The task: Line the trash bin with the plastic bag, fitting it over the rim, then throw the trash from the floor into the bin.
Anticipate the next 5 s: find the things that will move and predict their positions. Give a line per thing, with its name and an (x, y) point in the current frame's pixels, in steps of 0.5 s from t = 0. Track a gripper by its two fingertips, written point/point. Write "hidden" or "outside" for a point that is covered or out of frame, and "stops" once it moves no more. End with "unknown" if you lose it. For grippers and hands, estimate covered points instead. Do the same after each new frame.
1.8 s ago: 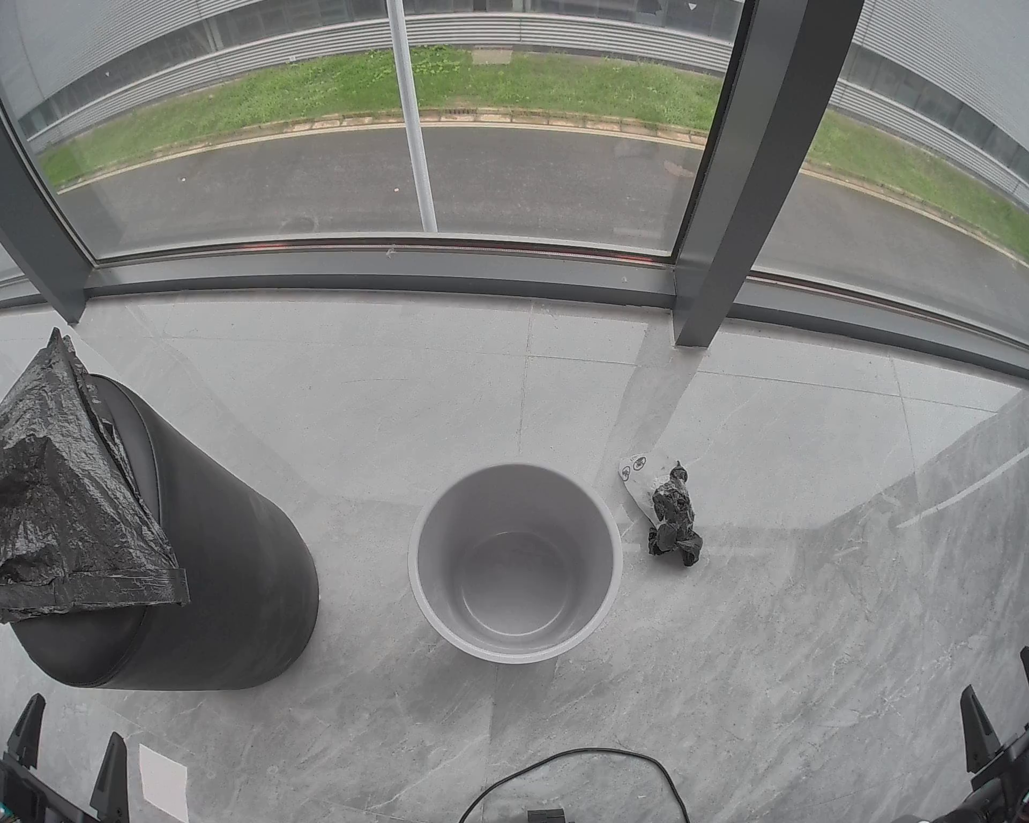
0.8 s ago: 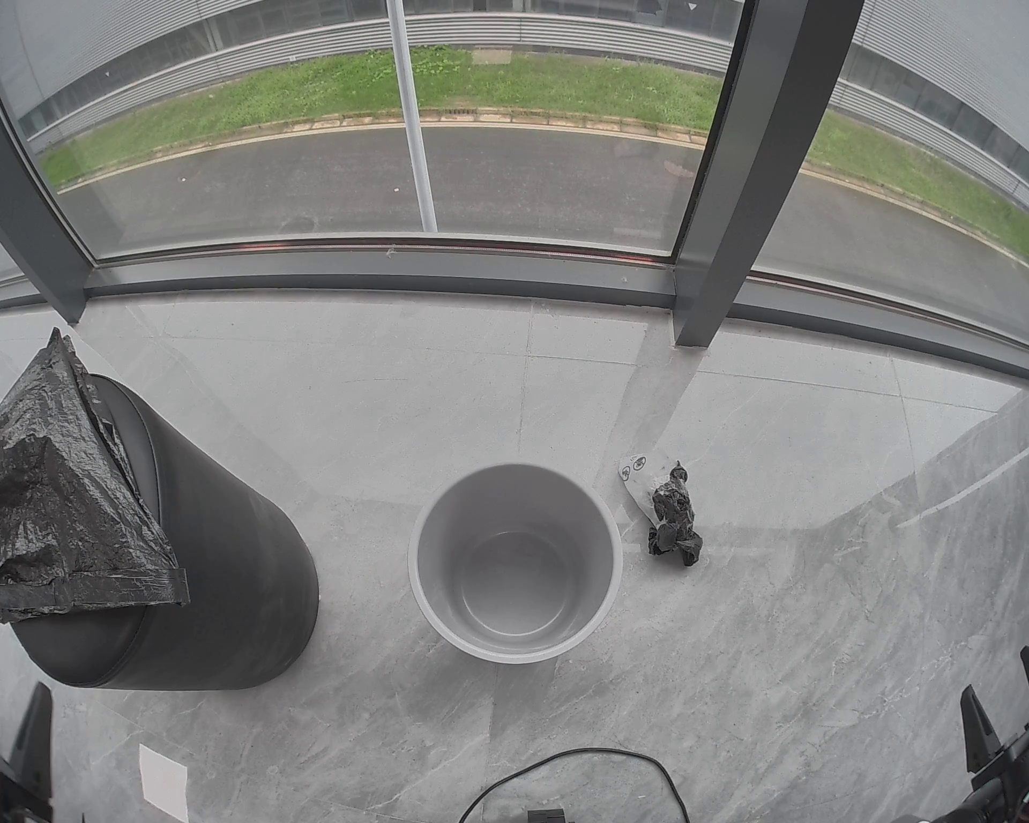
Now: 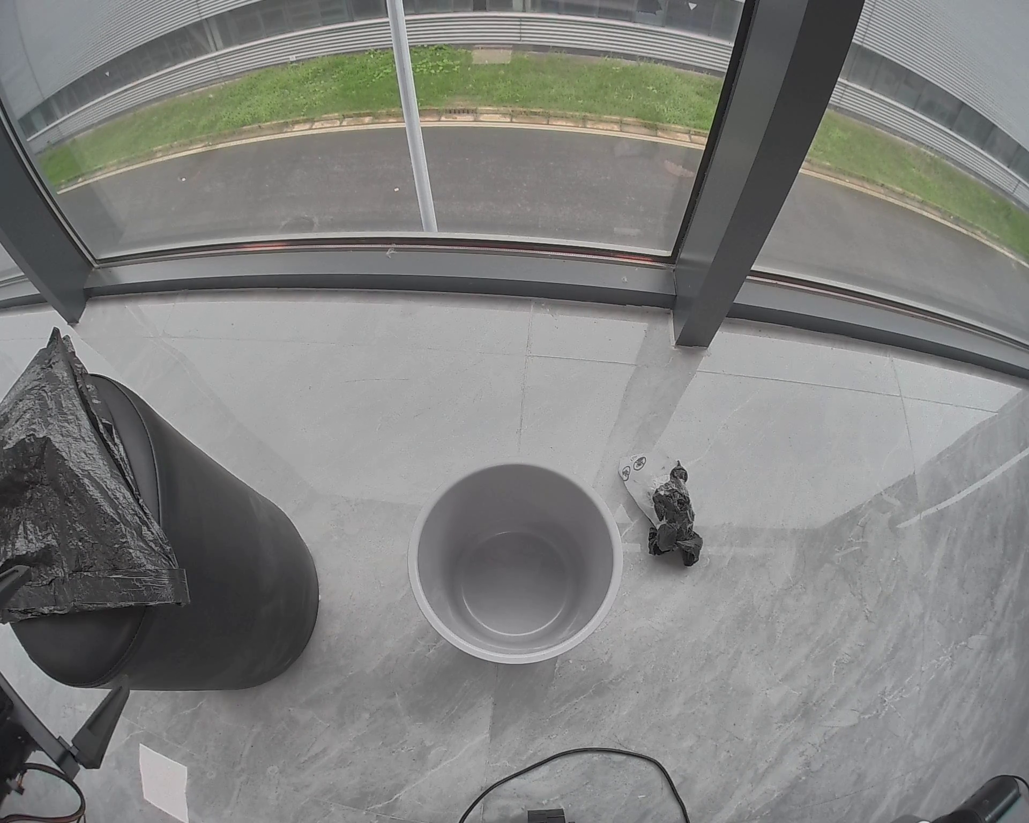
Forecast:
black plastic bin bag: (72, 502) (72, 502) (72, 502) (72, 502) (72, 501) (71, 500) (71, 497) (66, 487) (59, 470) (58, 460) (56, 450)
robot's left gripper: (38, 576)/(130, 680) (53, 561)/(124, 678) (49, 545)/(115, 657) (104, 524)/(163, 636) (116, 508)/(169, 615) (107, 479)/(165, 581) (110, 487)/(169, 583) (111, 475)/(169, 568) (139, 516)/(141, 521) (120, 453)/(123, 457) (96, 291)/(101, 290)
robot's right gripper: outside (1005, 598)/outside (994, 609)/outside (990, 615)/outside (987, 620)/outside (990, 621)/outside (993, 621)/outside (991, 623)/outside (991, 624)/outside (1000, 613)/outside outside

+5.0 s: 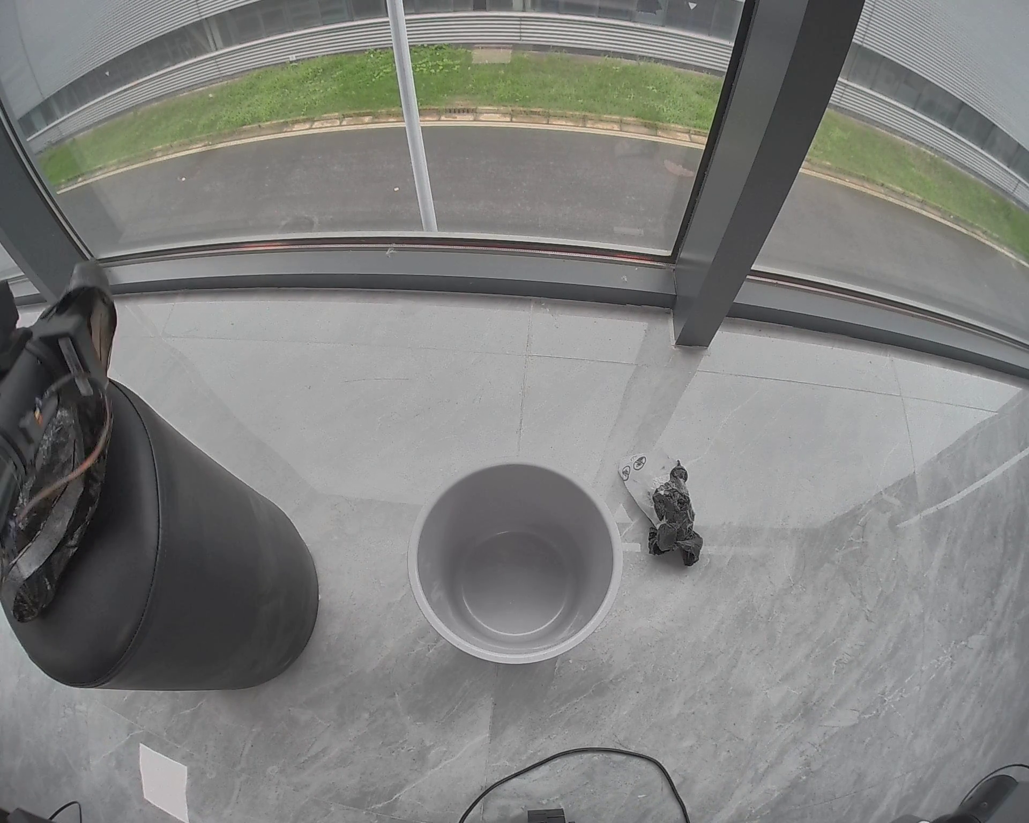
black plastic bin bag: (56, 450) (106, 353) (218, 277) (310, 233) (339, 220) (356, 213) (355, 215) (336, 225) (333, 236) (356, 304) (490, 538)
robot's left gripper: (96, 291)/(101, 290) (138, 206)/(141, 202) (183, 62)/(184, 54) (290, 52)/(291, 43) (361, 29)/(361, 19) (352, 19)/(353, 9) (327, 3)/outside (322, 22)/(322, 12) (311, 18)/(311, 8) (329, 88)/(328, 76) (409, 395)/(410, 386)
robot's right gripper: outside (839, 290)/(888, 333) (679, 426)/(755, 427) (549, 526)/(651, 497) (450, 556)/(565, 523) (431, 490)/(552, 478) (388, 483)/(509, 466) (368, 465)/(489, 447) (420, 470)/(425, 469) (474, 542)/(479, 541) (622, 645)/(626, 642)

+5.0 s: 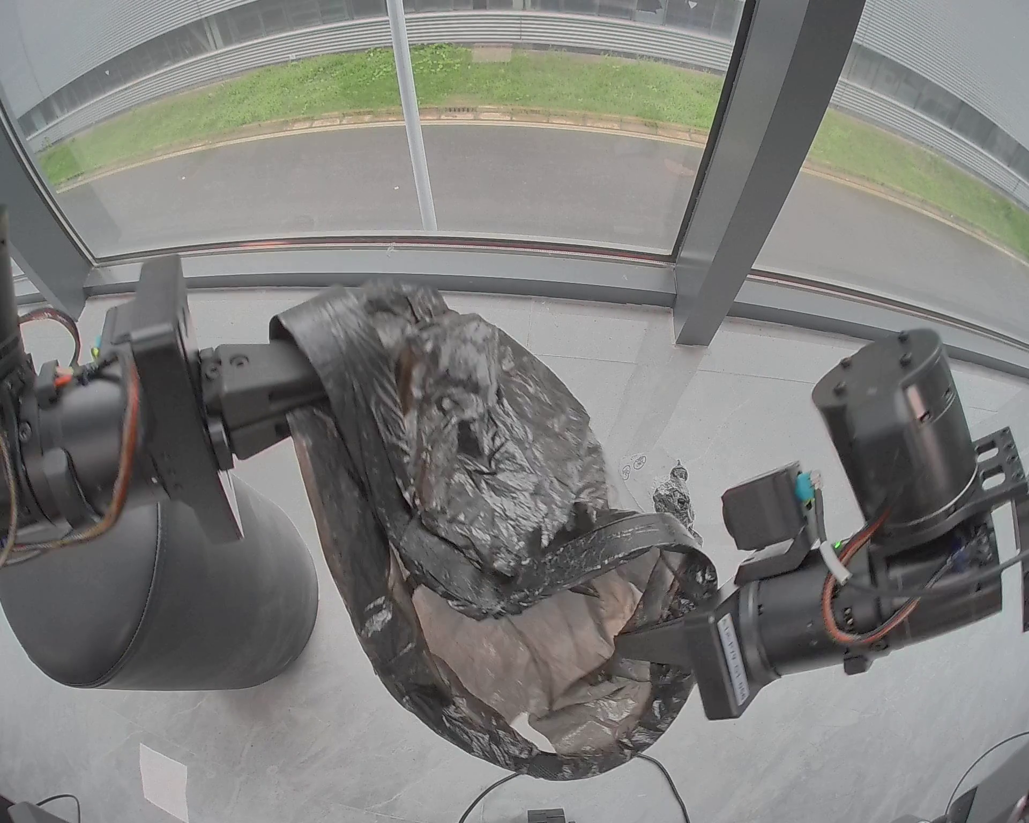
black plastic bin bag: (490, 538) (515, 586) (524, 620) (503, 608) (490, 592) (499, 588) (508, 584) (517, 589) stops
robot's left gripper: (409, 395)/(410, 386) (449, 539)/(451, 533) (438, 573)/(440, 569) (418, 570)/(420, 566) (429, 568)/(431, 564) (437, 553)/(438, 549) (433, 558)/(435, 555) (431, 568)/(433, 565) (433, 574)/(434, 571) (432, 570)/(434, 567) (429, 566)/(431, 563)
robot's right gripper: (622, 645)/(626, 642) (643, 600)/(647, 599) (600, 607)/(604, 606) (569, 595)/(572, 594) (548, 592)/(551, 591) (572, 581)/(574, 580) (571, 567)/(574, 566) (589, 593)/(591, 593) (592, 575)/(595, 575) (601, 582)/(609, 580) (587, 544)/(648, 539)

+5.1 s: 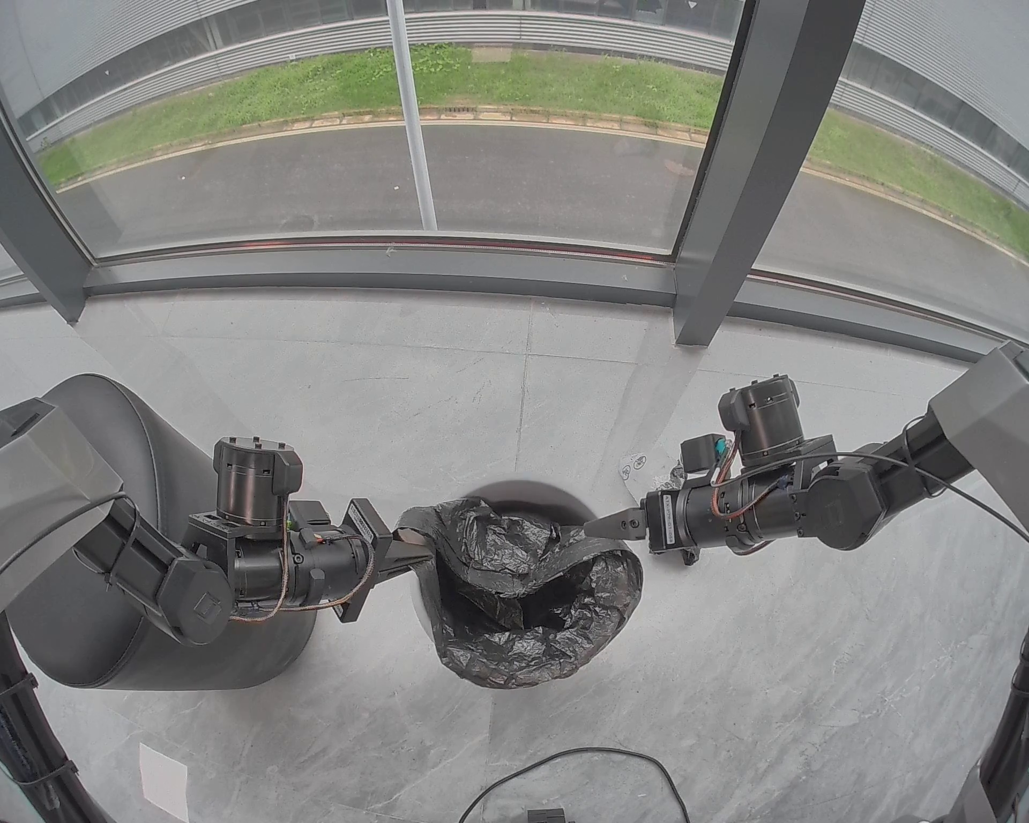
black plastic bin bag: (524, 590) (524, 580) (521, 580) (521, 580) (521, 580) (521, 580) (522, 572) (523, 562) (524, 551) (517, 544) (513, 541)
grey round trash bin: (524, 579) (527, 567) (526, 567) (526, 567) (526, 567) (526, 567) (525, 566) (525, 563) (524, 561) (518, 555) (514, 549)
robot's left gripper: (429, 566)/(431, 563) (430, 562)/(432, 559) (430, 561)/(431, 557) (430, 561)/(431, 558) (429, 561)/(431, 558) (430, 561)/(432, 557) (431, 561)/(432, 558) (429, 564)/(431, 561) (416, 557)/(418, 556) (400, 532)/(402, 530) (403, 523)/(405, 521)
robot's right gripper: (589, 530)/(650, 525) (544, 528)/(616, 508) (506, 538)/(574, 480) (499, 578)/(561, 519) (496, 588)/(555, 530) (498, 590)/(551, 536) (525, 552)/(527, 550) (557, 489)/(560, 487) (572, 436)/(574, 435) stops

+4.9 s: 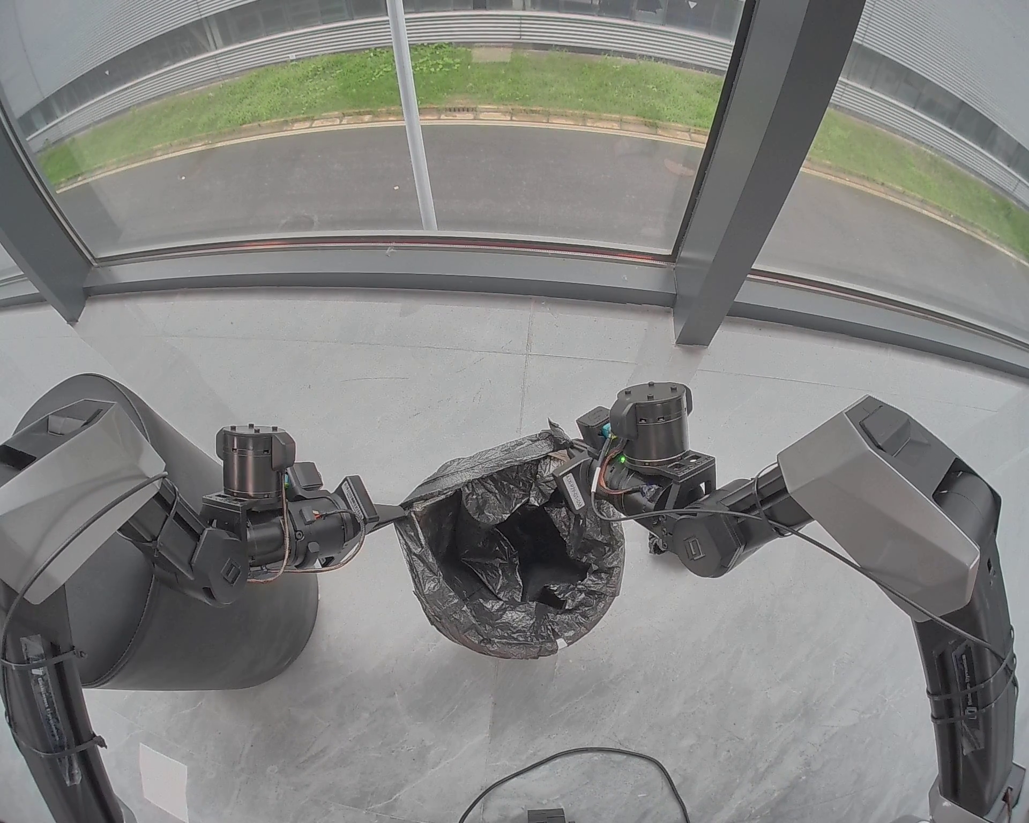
robot's left gripper: (402, 524)/(404, 522) (401, 519)/(403, 517) (400, 501)/(402, 499) (380, 520)/(421, 475) (381, 535)/(423, 491) (384, 550)/(425, 508) (375, 527)/(416, 481) (354, 524)/(399, 482) (358, 556)/(407, 516) (361, 552)/(410, 510) (325, 509)/(371, 460)
robot's right gripper: (571, 446)/(574, 444) (569, 428)/(572, 427) (565, 423)/(570, 420) (530, 431)/(600, 397) (541, 422)/(611, 395) (545, 412)/(617, 388) (550, 394)/(626, 371) (553, 387)/(632, 368) (572, 396)/(648, 381) (626, 434)/(694, 423) (634, 451)/(699, 439)

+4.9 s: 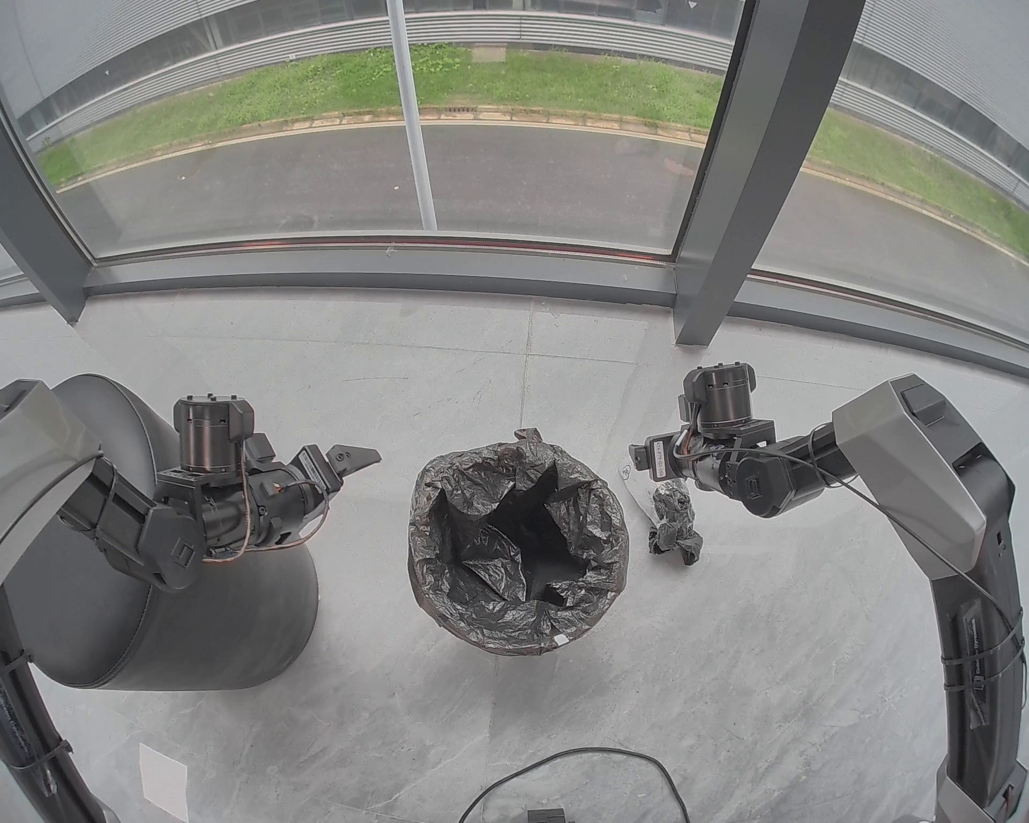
white printed wrapper: (651, 489) (651, 489) (651, 489) (650, 479) (650, 429) (575, 359) (497, 397) (480, 465) (491, 486) (500, 496) (512, 516)
crumpled black plastic scrap: (675, 518) (675, 518) (675, 518) (672, 512) (670, 468) (611, 428) (532, 482) (508, 541) (518, 553) (524, 559) (533, 572)
robot's left gripper: (331, 515)/(378, 467) (315, 500)/(358, 450) (319, 505)/(362, 456) (320, 509)/(364, 460) (321, 510)/(365, 461) (325, 509)/(369, 460) stops
robot's right gripper: (634, 449)/(700, 437) (641, 470)/(702, 460) (640, 500)/(699, 489) (666, 509)/(671, 508) (670, 444)/(674, 444) (626, 362)/(633, 360) (522, 446)/(529, 446) (506, 506)/(512, 506) (516, 527)/(521, 528) (525, 534)/(530, 534) (498, 532)/(559, 538)

